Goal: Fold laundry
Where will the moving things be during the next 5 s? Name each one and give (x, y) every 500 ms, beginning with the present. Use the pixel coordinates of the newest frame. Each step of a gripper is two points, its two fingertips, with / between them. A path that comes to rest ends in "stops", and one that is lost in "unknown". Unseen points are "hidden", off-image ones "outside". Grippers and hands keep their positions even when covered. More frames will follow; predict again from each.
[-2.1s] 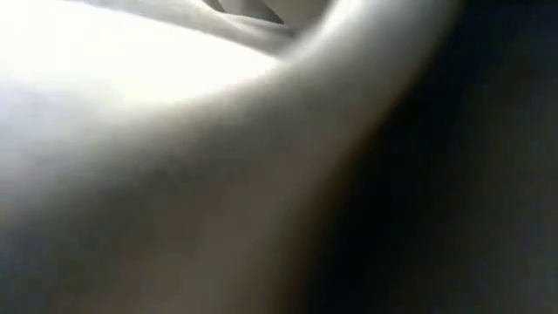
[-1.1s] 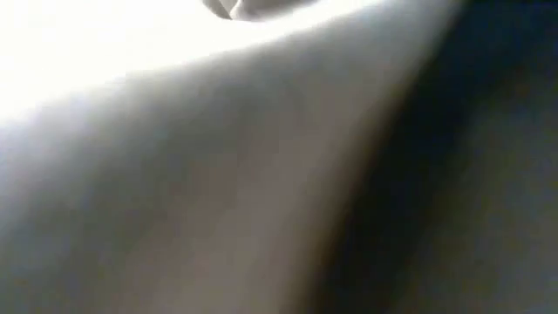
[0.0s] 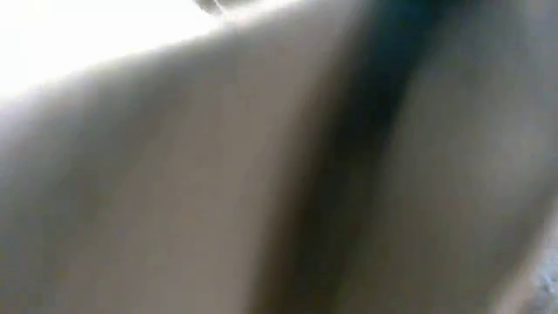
beige trousers: (262, 148) (129, 107) (107, 89) (105, 89) (107, 92) (119, 92) (119, 92) (117, 93) (125, 96) (167, 91) (288, 71)

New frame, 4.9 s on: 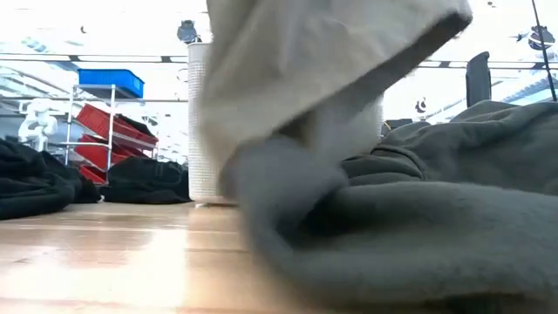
beige trousers: (314, 70) (183, 74) (227, 73) (188, 92) (169, 117) (145, 133) (144, 148) (147, 150) (150, 159) (150, 162) (150, 164)
left gripper: outside outside outside outside outside outside (110, 92)/(114, 90) (115, 95)/(119, 93) (122, 96)/(128, 92) (119, 95)/(134, 81) (118, 94)/(138, 74)
right gripper: outside outside outside outside outside (269, 59)/(274, 66) (282, 121)/(287, 128) (274, 120)/(285, 133) (254, 106)/(288, 144) stops

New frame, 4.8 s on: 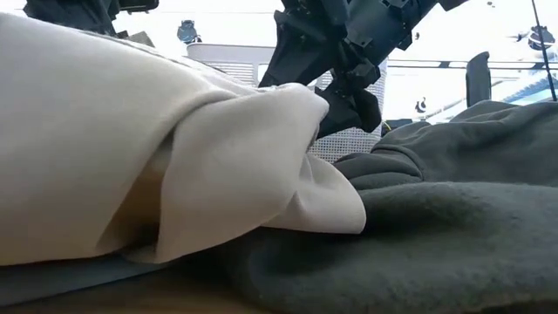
beige trousers: (150, 164) (150, 164) (146, 147) (146, 135) (138, 138) (151, 129) (169, 117) (255, 79) (417, 24) (387, 17) (316, 23)
dark green hoodie: (414, 219) (414, 219) (414, 217) (414, 214) (412, 209) (418, 212) (424, 214) stops
left gripper: (118, 94)/(138, 74) (118, 94)/(138, 74) (109, 96)/(131, 77) (161, 44)/(179, 33) (177, 19)/(182, 15) outside outside outside (177, 15)/(183, 11) (178, 12)/(183, 8) (182, 12)/(187, 7)
right gripper: (250, 105)/(289, 145) (251, 105)/(289, 144) (257, 100)/(292, 146) (283, 174)/(310, 190) (275, 185)/(283, 190) outside outside outside outside outside outside

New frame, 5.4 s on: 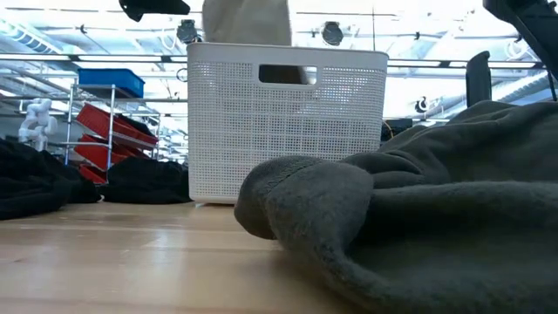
beige trousers: (253, 51) (260, 80) (281, 105) (282, 113) stops
left gripper: (186, 14)/(190, 9) (180, 22)/(181, 7) (174, 33)/(170, 7) (182, 30)/(178, 5) (188, 23)/(190, 3) (190, 11)/(197, 2) (191, 4)/(196, 1) (196, 8)/(201, 4) (202, 12)/(207, 7) (206, 14)/(211, 8) (208, 13)/(213, 8)
right gripper: outside outside (283, 100)/(290, 103) (281, 125)/(291, 127) (276, 131)/(296, 136) (286, 79)/(304, 92) (326, 43)/(333, 60) (375, 97)/(394, 109) (424, 151)/(456, 158) (459, 189)/(489, 192) (466, 174)/(476, 175)

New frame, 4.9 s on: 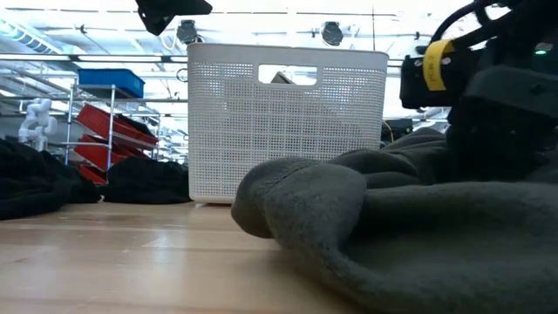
dark green hoodie: (424, 215) (427, 179) (475, 131) (471, 118) (469, 118) (467, 118) (421, 121) (346, 126) (270, 131) (255, 82) (266, 104)
left gripper: (208, 13)/(213, 8) (208, 12)/(213, 7) outside (248, 49)/(254, 41) (333, 112)/(338, 105) (387, 149)/(393, 135) outside outside outside outside outside
right gripper: (471, 201)/(481, 202) (445, 65)/(453, 67) outside outside outside outside outside outside outside outside outside

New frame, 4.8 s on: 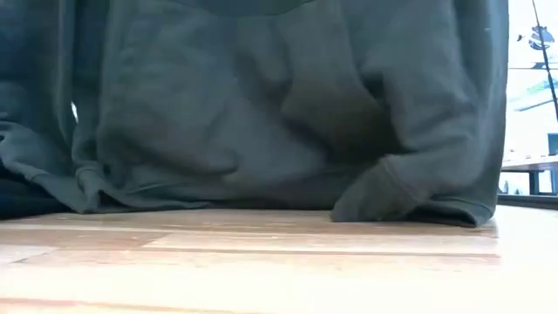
dark green hoodie: (257, 100) (279, 109) (279, 141) (279, 173) (279, 196) stops
left gripper: outside outside outside outside (108, 103)/(113, 96) (94, 115)/(112, 104) (85, 122)/(112, 109) outside outside outside outside

